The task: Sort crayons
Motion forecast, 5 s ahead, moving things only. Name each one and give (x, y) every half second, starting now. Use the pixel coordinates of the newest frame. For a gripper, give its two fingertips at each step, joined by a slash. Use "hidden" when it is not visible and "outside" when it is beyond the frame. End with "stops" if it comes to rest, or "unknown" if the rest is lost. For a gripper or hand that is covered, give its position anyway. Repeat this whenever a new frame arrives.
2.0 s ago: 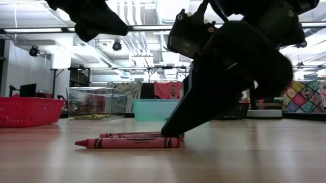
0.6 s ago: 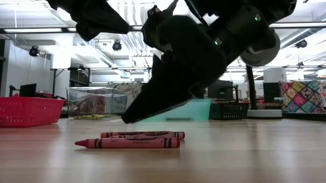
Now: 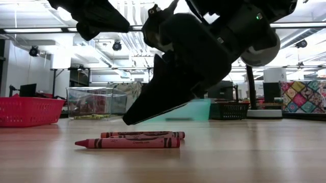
orange crayon: (139, 135) (142, 135) (170, 113) (199, 91) (200, 65) (180, 63) (171, 86) hidden hidden hidden hidden
robot's left gripper: (128, 29)/(128, 26) (128, 29)/(128, 26) (128, 28)/(129, 26) (128, 28)/(129, 25) (130, 21)/(130, 19) (133, 34)/(133, 34) (130, 59)/(130, 59) (125, 51)/(126, 51) (125, 52)/(125, 52) (124, 52)/(125, 52) (121, 48)/(120, 47)
robot's right gripper: (128, 119)/(132, 119) (138, 147)/(141, 143) (138, 138)/(139, 137) (195, 93)/(195, 93) (198, 66)/(199, 66) (181, 64)/(181, 64) (171, 87)/(171, 87) (165, 106)/(165, 106) (163, 107)/(164, 106) (163, 98)/(164, 97) (161, 78)/(162, 78)

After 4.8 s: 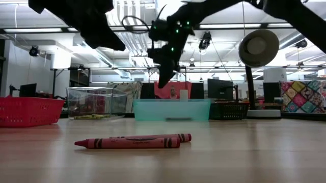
red crayon: (147, 139) (147, 139) (147, 139) (147, 139) (147, 139) (147, 139) (147, 139) (147, 139) (147, 139) (145, 138) (139, 135)
robot's left gripper: (124, 49)/(124, 48) (121, 45)/(120, 44) (137, 54)/(136, 51) (127, 99)/(125, 95) (140, 103)/(136, 96) (138, 104)/(134, 97) (131, 97)/(127, 91) (140, 80)/(139, 76) (141, 76)/(141, 73) (143, 68)/(143, 64) (135, 32)/(136, 24)
robot's right gripper: (160, 88)/(161, 87) (160, 61)/(160, 62) (180, 51)/(179, 53) (194, 57)/(193, 59) (196, 55)/(194, 57) (180, 57)/(179, 59) (179, 72)/(176, 73) (181, 111)/(174, 112) (180, 128)/(173, 129) (174, 137)/(169, 138) (171, 139)/(170, 139)

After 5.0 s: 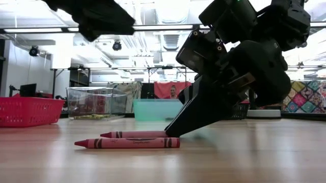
red crayon: (139, 135) (128, 89) (127, 77) (128, 73) (132, 74) (133, 77) (135, 79) (128, 81) (89, 83) (50, 85) (20, 90)
robot's left gripper: (134, 31)/(134, 24) (126, 40)/(124, 34) (124, 77)/(121, 77) (122, 82)/(121, 82) (124, 79)/(124, 79) (127, 77)/(124, 76) (127, 76)/(126, 76) (126, 76)/(126, 76) (90, 65)/(90, 65) (38, 55)/(38, 55) (20, 78)/(19, 79)
robot's right gripper: (170, 138)/(170, 138) (153, 90)/(153, 90) (147, 82)/(147, 82) (145, 79)/(145, 79) (148, 82)/(148, 82) (151, 85)/(151, 85) (151, 85)/(151, 85) (153, 83)/(153, 84) (159, 52)/(159, 56) stops

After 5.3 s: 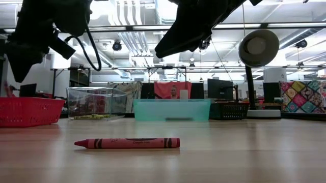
red crayon: (128, 143) (128, 143) (128, 143) (128, 143) (128, 143) (130, 143) (120, 132) (84, 90) (62, 46) (55, 23) (59, 31)
robot's left gripper: (19, 78)/(18, 81) (58, 69)/(58, 71) (89, 36)/(86, 34) (80, 20)/(75, 16) (72, 22)/(65, 16) (73, 18)/(67, 12) (76, 16)/(70, 11) outside outside outside outside
robot's right gripper: (157, 52)/(158, 56) (161, 44)/(160, 52) (169, 73)/(165, 80) (142, 111)/(143, 112) (146, 153)/(148, 145) (152, 154)/(152, 154) (144, 140)/(144, 140) (97, 89)/(97, 89) (70, 46)/(71, 46) (64, 20)/(64, 20) (68, 31)/(68, 31)

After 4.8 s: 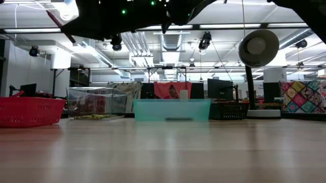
red crayon: (61, 27) (56, 36) (51, 45) (45, 54) (44, 79) hidden hidden hidden hidden hidden hidden
robot's left gripper: outside outside outside outside outside outside outside outside outside outside (69, 5)/(69, 5)
robot's right gripper: (67, 27)/(67, 27) (65, 40)/(65, 41) (50, 51)/(50, 51) (49, 53)/(50, 53) (51, 89)/(51, 89) (51, 91)/(52, 91) (46, 79)/(52, 79) (43, 43)/(47, 44) (92, 34)/(94, 35) (142, 35)/(142, 36) (176, 29)/(175, 30)

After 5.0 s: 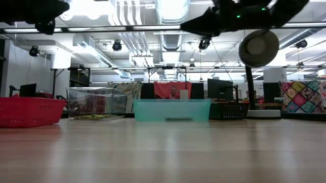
robot's left gripper: (68, 6)/(68, 6) (70, 11)/(70, 11) (71, 14)/(71, 14) (76, 33)/(76, 33) (77, 35)/(77, 35) (79, 39)/(79, 39) stops
robot's right gripper: (178, 28)/(178, 29) (213, 18)/(213, 19) (243, 19)/(242, 20) (249, 25)/(249, 26) (249, 42)/(248, 43) (248, 53)/(247, 53) (249, 60)/(248, 61) (249, 60)/(248, 61) (248, 57)/(248, 58) stops

